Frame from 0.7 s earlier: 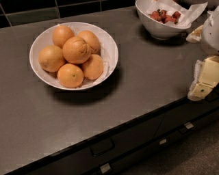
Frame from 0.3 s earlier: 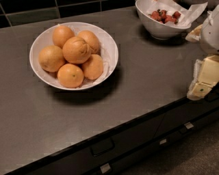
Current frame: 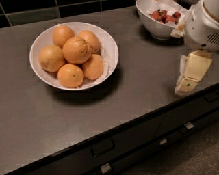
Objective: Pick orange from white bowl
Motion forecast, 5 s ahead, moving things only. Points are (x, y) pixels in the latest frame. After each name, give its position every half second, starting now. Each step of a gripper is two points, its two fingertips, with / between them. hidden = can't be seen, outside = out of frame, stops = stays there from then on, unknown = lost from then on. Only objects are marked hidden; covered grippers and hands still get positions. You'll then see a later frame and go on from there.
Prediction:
robot gripper: (179, 93)/(172, 35) (157, 88)/(147, 31) (140, 83)/(126, 27) (124, 77)/(108, 22) (109, 70)/(90, 18) (99, 72)/(79, 22) (96, 72)/(77, 24) (93, 73)/(75, 28) (90, 72)/(75, 32) (87, 71)/(74, 35) (84, 70)/(73, 36)

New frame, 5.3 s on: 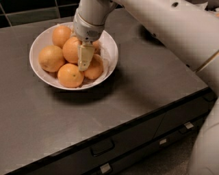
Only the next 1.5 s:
robot gripper: (82, 70)/(72, 37) (81, 68)/(72, 38) (80, 64)/(73, 40) (79, 63)/(71, 38)

